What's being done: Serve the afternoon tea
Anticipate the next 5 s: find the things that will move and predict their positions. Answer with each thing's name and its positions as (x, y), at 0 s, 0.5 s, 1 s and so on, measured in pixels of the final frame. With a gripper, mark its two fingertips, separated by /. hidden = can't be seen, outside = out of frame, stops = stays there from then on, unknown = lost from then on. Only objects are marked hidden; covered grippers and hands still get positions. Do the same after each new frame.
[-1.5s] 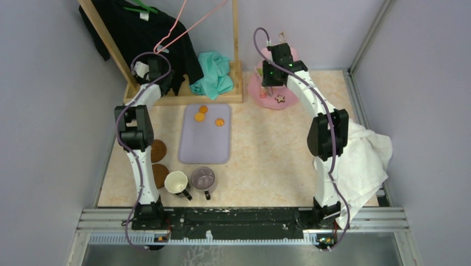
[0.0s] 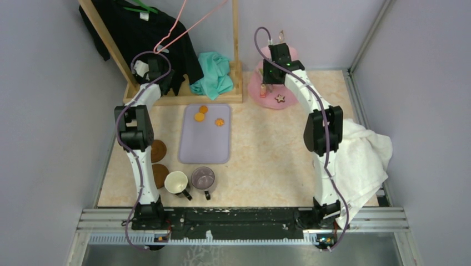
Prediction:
pink-tipped metal tongs: (266, 79) (267, 78) (268, 78) (269, 78) (269, 81) (270, 83) (271, 85) (261, 90) (242, 98) (225, 106) (216, 115)
robot's right gripper: (264, 82)/(270, 82) (265, 80)/(271, 80) (266, 80)/(272, 81) (267, 79)/(273, 79) (267, 85)/(274, 86) (268, 82)/(274, 83) (267, 87)/(274, 87) (267, 87)/(272, 87) (248, 93)/(253, 92) (227, 108)/(231, 106) (215, 115)/(218, 113)

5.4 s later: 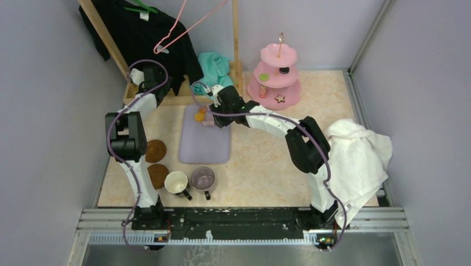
robot's right gripper: (215, 123)/(219, 121) (216, 130)/(220, 127) (214, 129)/(219, 125) (210, 127)/(215, 123) (209, 129)/(214, 126) (209, 130)/(214, 126) (208, 132)/(214, 127) (208, 131)/(212, 128) (208, 131)/(211, 128) (212, 133)/(216, 130) (212, 127)/(216, 124)

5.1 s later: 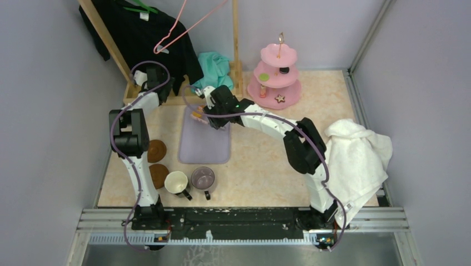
pink-tipped metal tongs: (206, 121) (222, 115) (252, 102) (268, 96) (278, 92) (280, 90) (281, 88) (282, 87) (282, 87) (282, 89) (281, 97)
round orange biscuit: (197, 115) (211, 104) (244, 90) (262, 85) (273, 82) (276, 80) stops
robot's right gripper: (212, 125)/(215, 122) (226, 117)/(230, 114) (254, 104)/(260, 103) (270, 98)/(275, 97) (280, 94)/(285, 94) stops

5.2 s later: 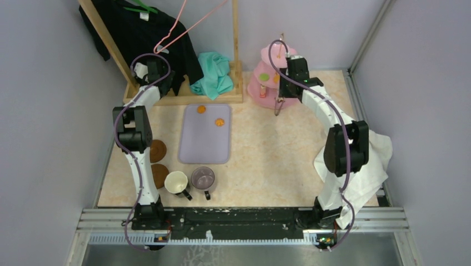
pink-tipped metal tongs: (281, 100) (290, 113) (299, 126) (300, 127) (300, 127) (293, 128) (278, 130) (262, 131) (251, 133) (242, 133) (233, 134)
robot's right gripper: (282, 93)/(289, 93) (283, 102)/(290, 103) (288, 112)/(294, 115) (290, 116)/(301, 127) (292, 120)/(301, 132) (295, 122)/(302, 129) (289, 134)/(292, 135) (261, 144)/(263, 143) (245, 126)/(248, 124) (231, 138)/(234, 136) (233, 141)/(237, 138)

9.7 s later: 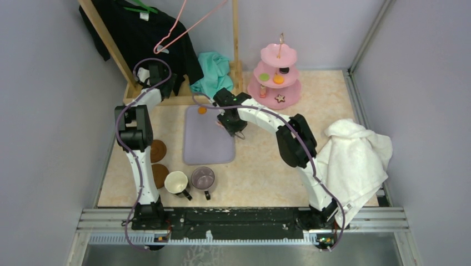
pink-tipped metal tongs: (230, 129) (230, 132) (231, 133) (231, 134) (231, 132) (232, 126) (240, 107) (257, 90) (275, 81) (281, 86) (278, 99)
orange swirl cookie: (222, 123) (222, 124) (222, 125) (222, 125) (222, 123) (223, 117) (232, 94) (251, 77) (275, 99) stops
star-shaped cookie: (280, 98) (280, 98) (280, 98) (280, 98) (280, 98) (280, 98) hidden (280, 98) (288, 93) hidden hidden
robot's right gripper: (233, 136)/(238, 132) (233, 138)/(238, 135) (234, 140)/(239, 137) (234, 141)/(237, 139) (234, 140)/(238, 138) (235, 134)/(240, 132) (237, 113)/(242, 111) (259, 95)/(264, 94) (273, 86)/(277, 85) (279, 91)/(282, 91) (279, 108)/(282, 108)

